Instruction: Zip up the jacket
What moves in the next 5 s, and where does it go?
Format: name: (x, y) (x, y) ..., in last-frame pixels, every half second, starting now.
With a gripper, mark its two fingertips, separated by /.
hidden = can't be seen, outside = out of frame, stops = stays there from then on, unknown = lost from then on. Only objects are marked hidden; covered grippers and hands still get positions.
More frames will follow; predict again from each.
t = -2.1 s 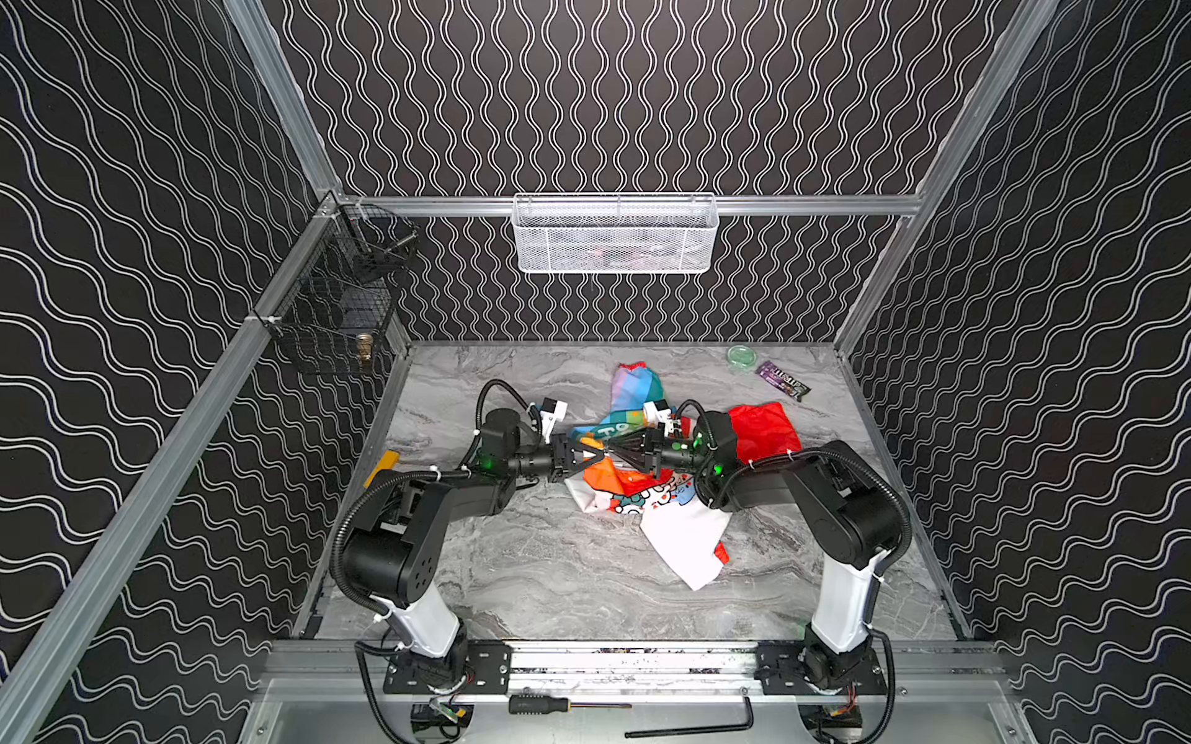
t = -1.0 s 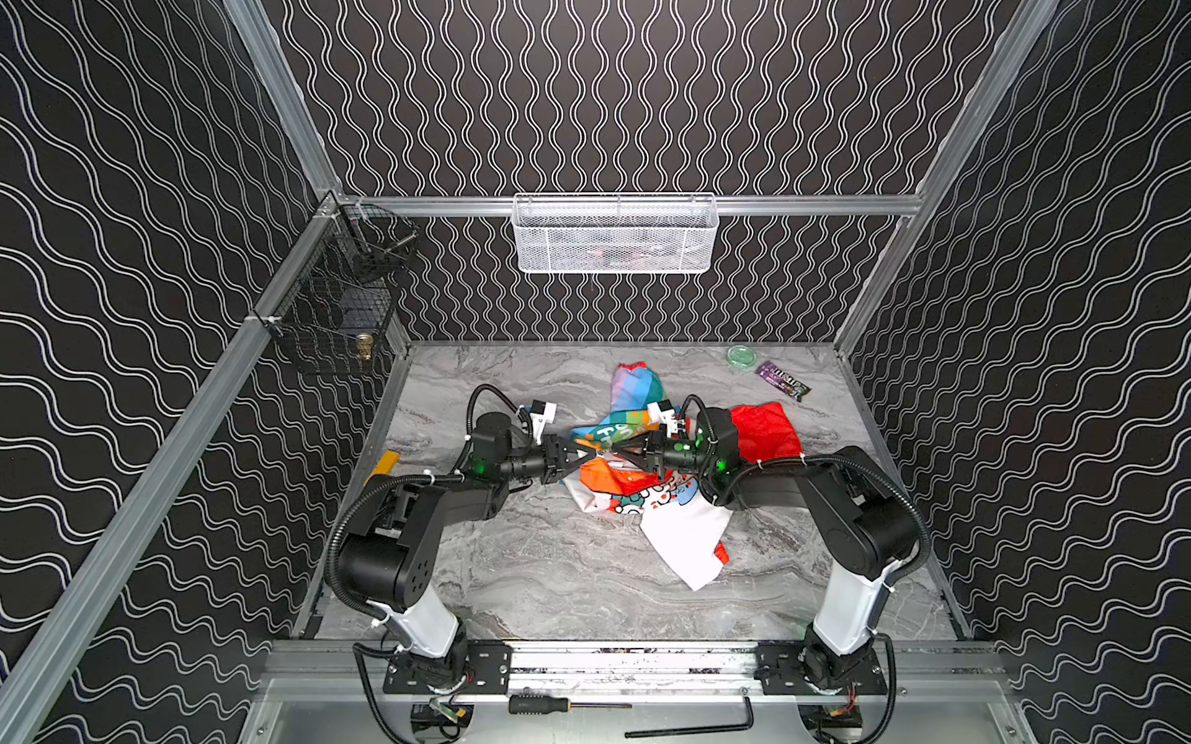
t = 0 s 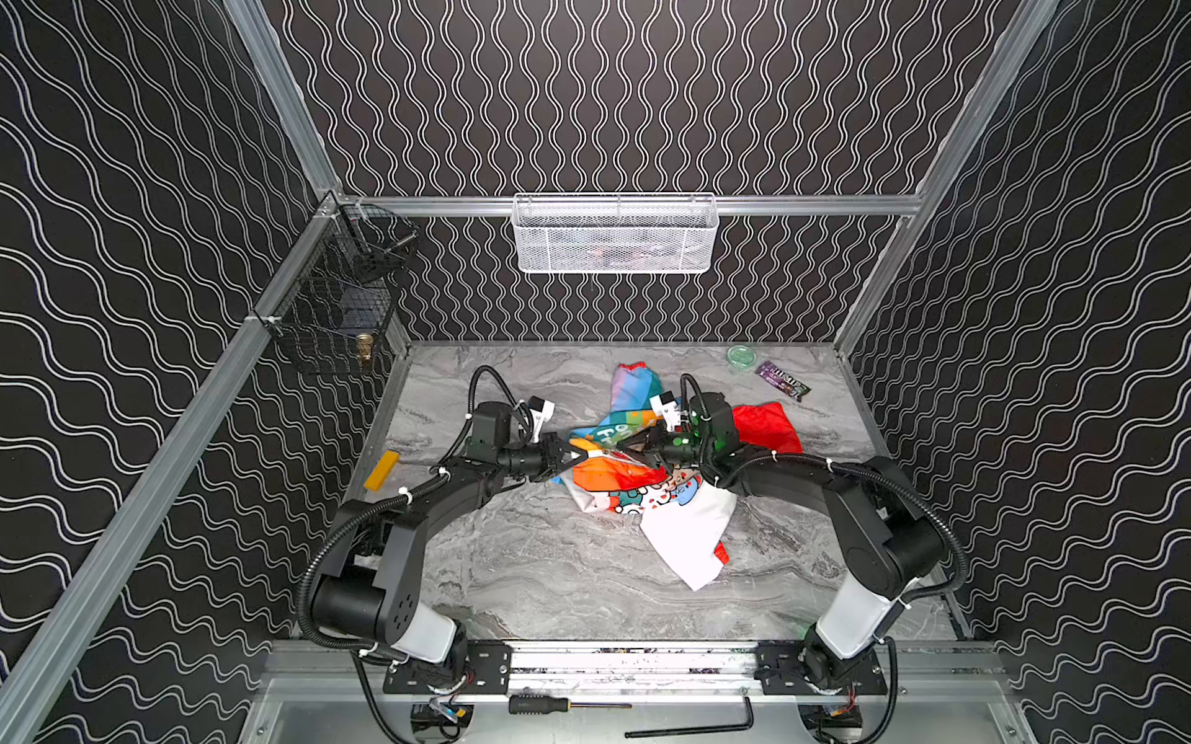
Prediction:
robot's right gripper: (619, 445)/(619, 445) (621, 446)/(621, 446) (623, 440)/(623, 440) (626, 442)/(626, 442) (629, 442)/(629, 442) (636, 442)/(636, 442) (644, 439)/(644, 439) (661, 438)/(661, 438) (665, 438)/(665, 438) stops

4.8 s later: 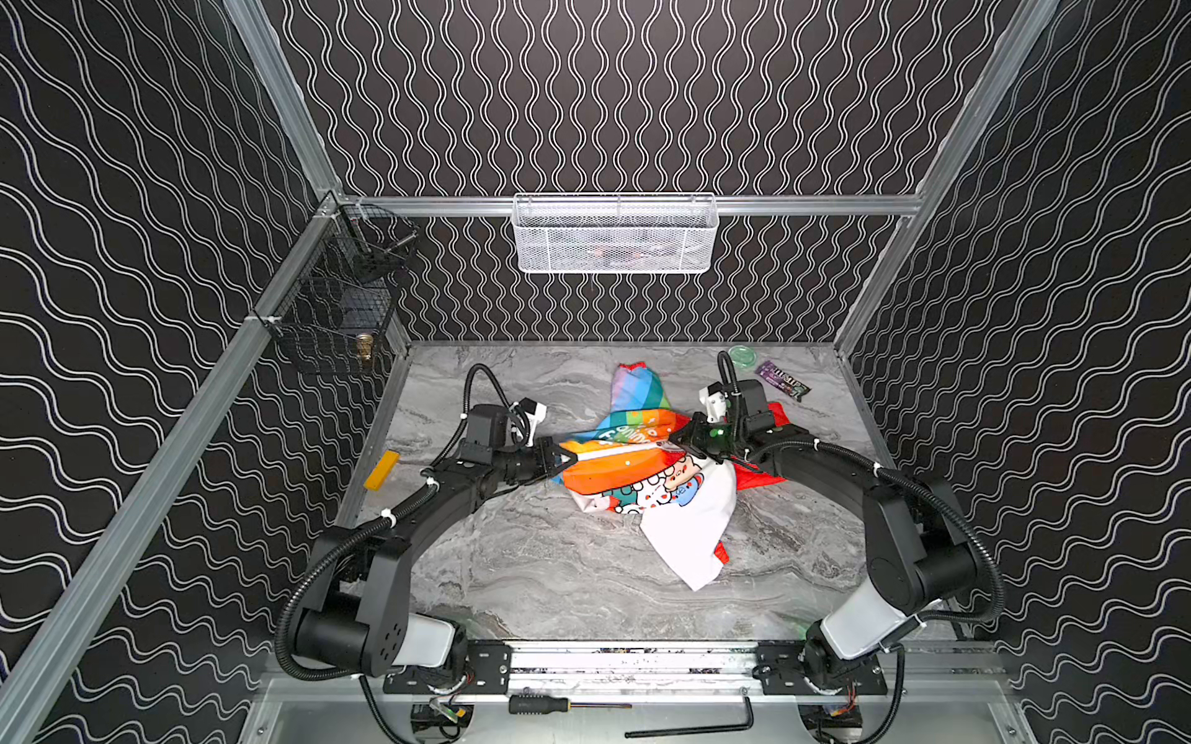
robot's left gripper: (575, 458)/(576, 457) (575, 459)/(576, 459) (575, 459)/(576, 458) (575, 459)/(575, 458) (575, 459)/(575, 458) (575, 459)/(575, 459) (575, 458)/(575, 458) (575, 458)/(575, 458) (575, 458)/(575, 458) (575, 459)/(576, 458) (585, 386)/(585, 386)
robot's right gripper: (671, 437)/(671, 437) (675, 436)/(675, 436) (680, 436)/(680, 436) (688, 432)/(688, 432) (697, 439)/(697, 439) (702, 439)/(702, 439) (711, 437)/(711, 437) (719, 435)/(719, 435) (726, 433)/(727, 433) (729, 431)/(729, 431) (722, 367)/(722, 367)

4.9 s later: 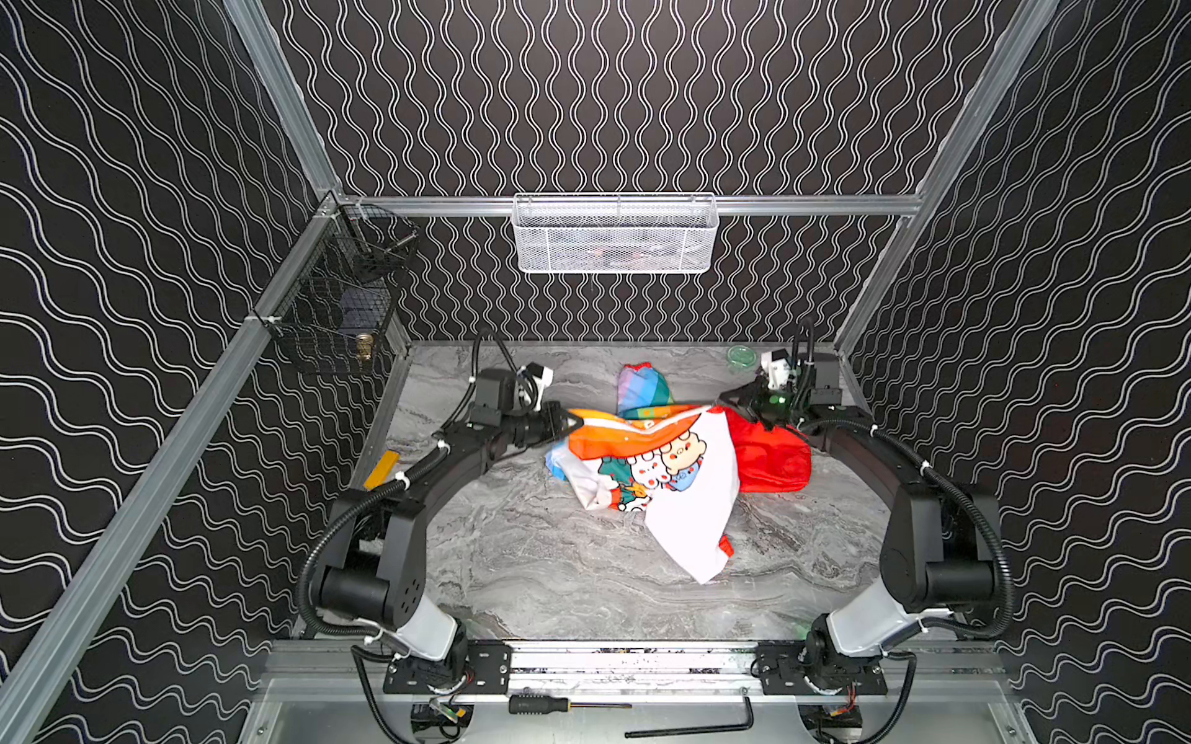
rainbow jacket with red hood: (679, 459) (670, 436) (661, 412) (654, 420) (657, 430) stops
robot's left gripper: (581, 421)/(582, 420) (579, 290)/(580, 290) (571, 392)/(572, 392) (566, 468)/(567, 468) (556, 474)/(567, 466) (529, 438)/(559, 430) (481, 344)/(531, 351) (460, 375)/(510, 377) (439, 440)/(484, 439) (458, 450)/(501, 451) (460, 448)/(504, 449)
robot's right gripper: (722, 396)/(722, 396) (744, 282)/(744, 282) (724, 367)/(724, 367) (718, 458)/(719, 458) (720, 467)/(725, 472) (734, 435)/(761, 450) (795, 354)/(836, 371) (811, 378)/(858, 398) (803, 447)/(849, 466) (785, 449)/(832, 461) (784, 441)/(831, 451)

